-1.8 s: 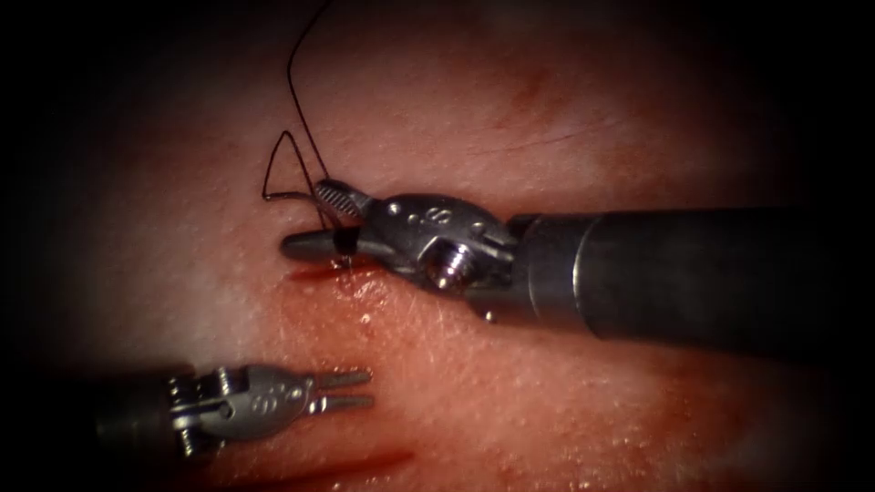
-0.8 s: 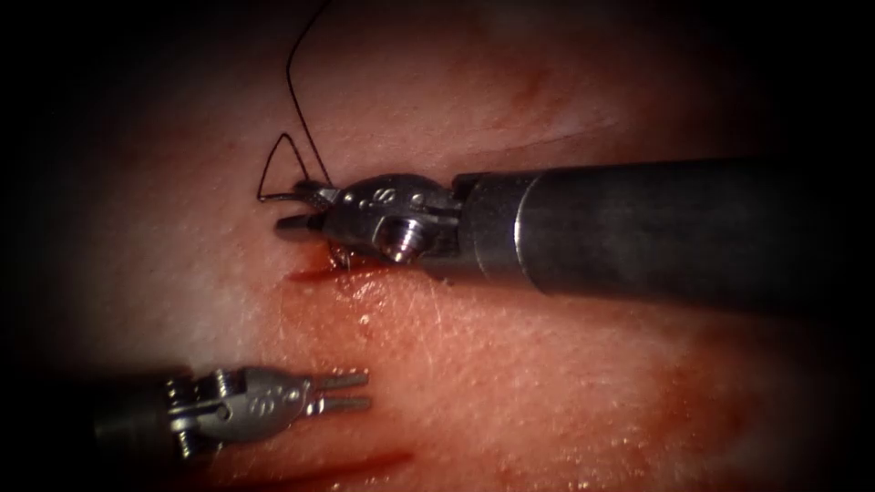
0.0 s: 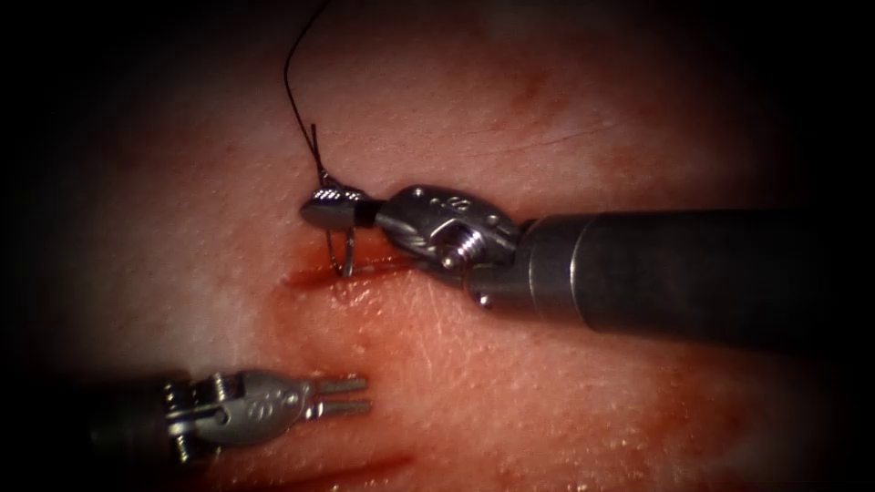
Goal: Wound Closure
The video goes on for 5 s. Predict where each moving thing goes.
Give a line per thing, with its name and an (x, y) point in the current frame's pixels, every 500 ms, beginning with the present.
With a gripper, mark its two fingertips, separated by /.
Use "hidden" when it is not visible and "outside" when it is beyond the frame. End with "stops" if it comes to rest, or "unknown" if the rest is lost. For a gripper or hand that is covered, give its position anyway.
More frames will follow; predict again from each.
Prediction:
curved suture needle: (344, 227) (340, 220) (338, 222) (332, 231) (343, 235) (353, 235) (338, 257) (341, 268) (344, 279) (345, 286) (341, 276)
black suture thread: (312, 145) (306, 144) (305, 144) (301, 148) (305, 150) (314, 150) (305, 156) (307, 156) (309, 157) (310, 158) (307, 165)
left gripper: (366, 383)/(370, 406) (365, 380)/(369, 403) (364, 382)/(367, 403) (364, 384)/(366, 406) (365, 390)/(368, 410) (365, 391)/(368, 411) (364, 398)/(368, 417) (361, 395)/(364, 414) (358, 393)/(361, 411) (355, 391)/(357, 409) (351, 391)/(352, 408)
right gripper: (313, 195)/(301, 213) (304, 197)/(301, 217) (299, 187)/(298, 209) (290, 189)/(290, 212) (299, 201)/(298, 217) (309, 216)/(309, 223) (294, 234)/(294, 241) (299, 234)/(298, 250) (305, 235)/(303, 259) (309, 232)/(306, 262) (308, 219)/(305, 237)

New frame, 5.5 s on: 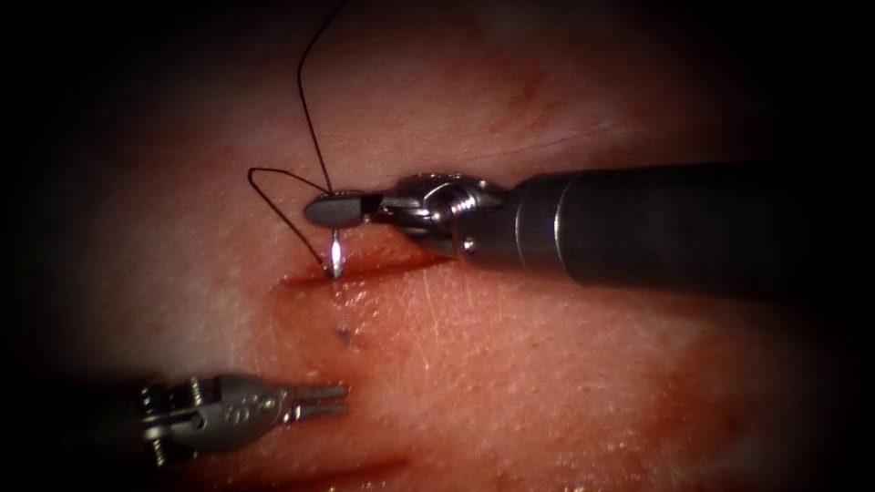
curved suture needle: (338, 267) (339, 307) (343, 295) (343, 294) (342, 300) (341, 305) (309, 321) (263, 320) (180, 252) (118, 217) (162, 262)
black suture thread: (304, 171) (305, 178) (303, 186) (306, 187) (311, 186) (316, 185) (328, 203) (329, 206) (303, 193) (283, 194) (303, 231)
left gripper: (347, 391)/(347, 407) (348, 392)/(349, 408) (313, 345)/(325, 394) (327, 328)/(339, 376) (354, 320)/(365, 356) (381, 313)/(390, 337) (374, 344)/(372, 370) (320, 355)/(318, 388) (219, 289)/(232, 327) (167, 248)/(184, 283) (210, 294)/(226, 324)
right gripper: (308, 205)/(304, 213) (301, 256)/(300, 264) (337, 223)/(331, 251) (367, 206)/(361, 236) (393, 199)/(387, 225) (420, 191)/(414, 214) (419, 206)/(416, 241) (400, 250)/(402, 314) (360, 284)/(363, 359) (332, 300)/(332, 336) (348, 374)/(346, 387)

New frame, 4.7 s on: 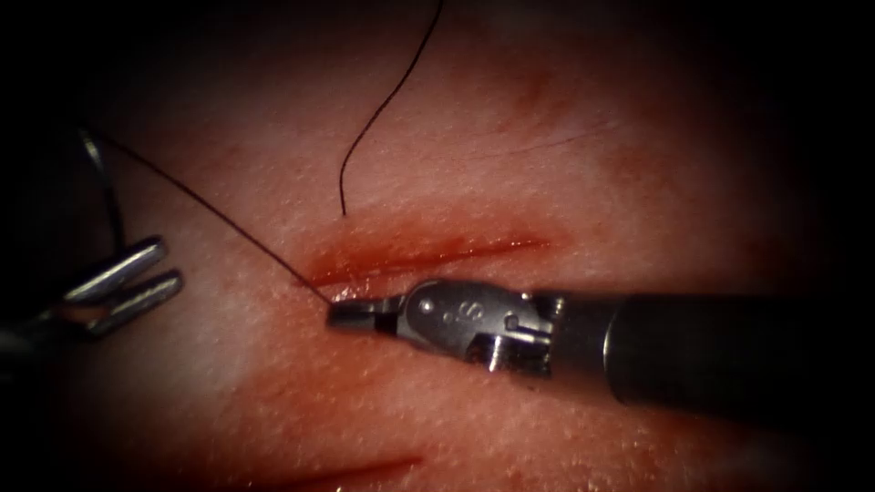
curved suture needle: (113, 217) (194, 292) (160, 270) (127, 248) (93, 225) (107, 217) (105, 221) (89, 198) (89, 185) (96, 188) (103, 190)
black suture thread: (280, 195) (319, 256) (306, 268) (293, 281) (280, 294) (290, 325) (282, 343) (268, 351) (261, 351) (256, 358) (290, 351)
left gripper: (163, 246)/(180, 279) (242, 325)/(257, 354) (200, 295)/(217, 323) (158, 264)/(176, 292) (116, 234)/(135, 261) (139, 221)/(154, 248) (143, 226)/(159, 253) (131, 199)/(147, 224) (131, 184)/(145, 209) (137, 188)/(150, 213) (145, 193)/(159, 217)
right gripper: (328, 310)/(327, 321) (361, 417)/(360, 430) (355, 379)/(354, 392) (349, 341)/(349, 354) (343, 303)/(343, 316) (368, 399)/(368, 412) (335, 462)/(335, 469) (343, 400)/(356, 453) (345, 303)/(362, 382) (349, 315)/(355, 352) outside

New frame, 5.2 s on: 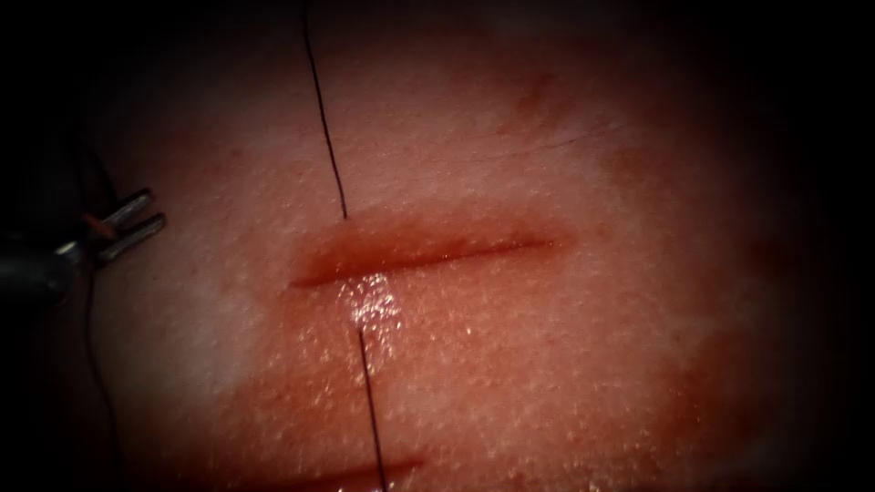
curved suture needle: (108, 191) (107, 193) (100, 191) (89, 191) (92, 197) (95, 203) (96, 205) (100, 204) stops
black suture thread: (314, 343) (323, 339) (336, 324) (339, 327) (339, 327) (340, 327) (342, 329) (317, 329) (312, 317) stops
left gripper: (150, 195)/(164, 220) (148, 197)/(163, 221) (139, 194)/(153, 219) (130, 194)/(144, 217) (133, 202)/(147, 226) (135, 208)/(149, 233) (135, 212)/(148, 236) (139, 209)/(153, 232) stops
right gripper: outside outside (412, 390)/(446, 473) (531, 453)/(555, 471) (433, 359)/(457, 410) (364, 304)/(384, 370) (406, 400)/(410, 414) outside outside outside outside

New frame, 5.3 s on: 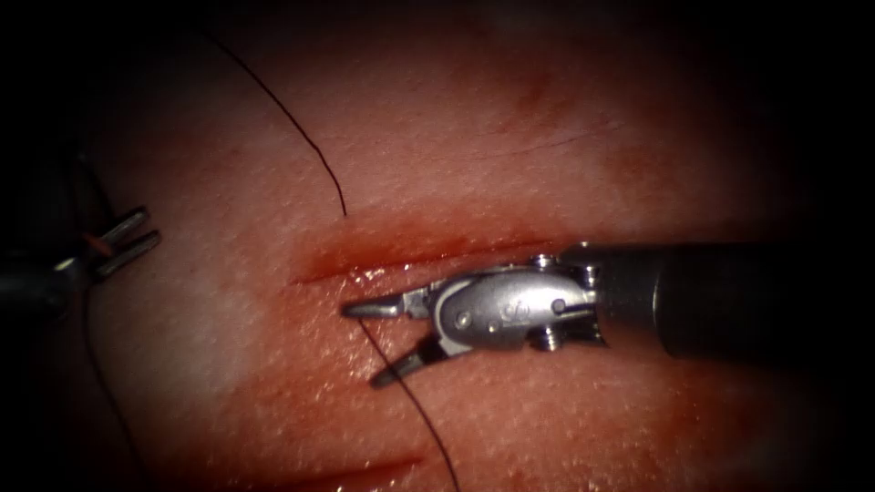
black suture thread: (312, 317) (336, 325) (327, 329) (319, 300) (347, 295) (346, 303) (346, 303) (346, 303) (339, 305) (322, 310) (313, 315)
right gripper: (342, 310)/(372, 383) (384, 421)/(392, 445) outside outside (500, 455)/(541, 490) (629, 434)/(666, 476) (495, 334)/(525, 397) (402, 286)/(430, 364) (402, 340)/(428, 407) (447, 435)/(461, 460) (474, 490)/(481, 490)

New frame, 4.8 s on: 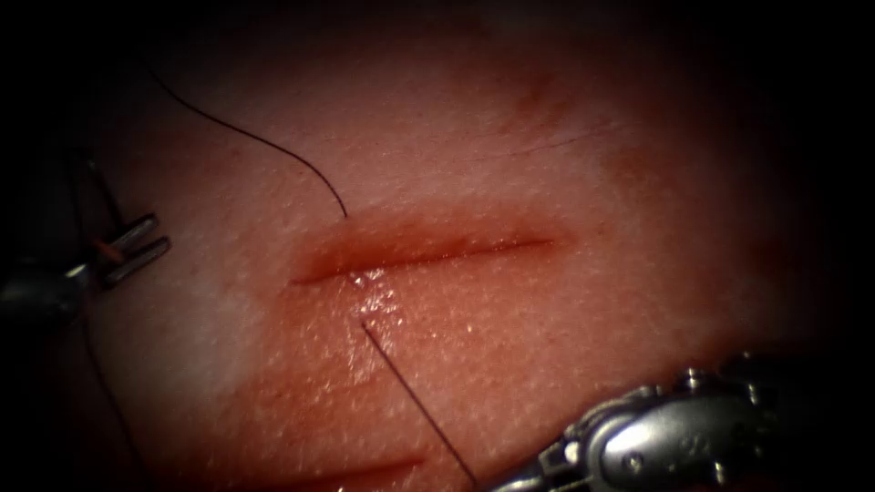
black suture thread: (312, 313) (315, 319) (317, 326) (319, 328) (319, 328) (322, 328) (324, 328) (326, 328) (316, 332) (312, 339) (316, 344)
right gripper: (474, 490)/(481, 490) outside outside outside (586, 382)/(622, 456) (463, 360)/(485, 409) (339, 338)/(347, 361) (335, 388)/(340, 405) outside outside outside

